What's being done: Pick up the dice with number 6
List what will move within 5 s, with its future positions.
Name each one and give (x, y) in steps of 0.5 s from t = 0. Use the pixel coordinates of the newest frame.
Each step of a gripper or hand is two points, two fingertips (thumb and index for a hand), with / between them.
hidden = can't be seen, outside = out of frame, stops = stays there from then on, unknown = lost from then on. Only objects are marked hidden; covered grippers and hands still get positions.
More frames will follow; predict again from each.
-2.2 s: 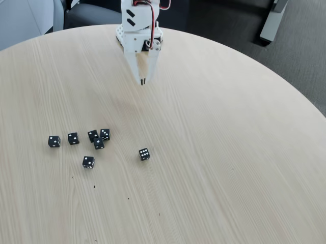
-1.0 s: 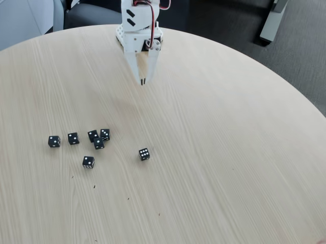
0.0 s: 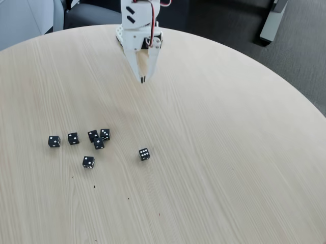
black die with white pips: (144, 154) (144, 154) (144, 154) (144, 154) (144, 153) (143, 150) (141, 147) (141, 147) (141, 147) (148, 143) (154, 113)
white robot gripper: (141, 83)/(145, 82) (143, 106)/(147, 106) (145, 129)/(150, 130) (133, 141)/(145, 147) (124, 148)/(144, 157) (126, 149)/(147, 158) (126, 149)/(145, 158) (129, 149)/(148, 157) (133, 148)/(149, 155) (143, 145)/(154, 150) (148, 117)/(161, 119)
human hand: outside outside (288, 241)/(263, 243) (271, 234)/(246, 240) (260, 230)/(234, 239) (258, 231)/(232, 240) (264, 233)/(239, 239) outside outside outside outside

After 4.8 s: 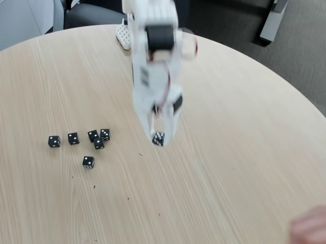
black die with white pips: (158, 139) (148, 74) (146, 75) stops
white robot gripper: (152, 142)/(165, 146) (141, 79)/(155, 80) (140, 79)/(153, 79) (140, 82)/(153, 81) stops

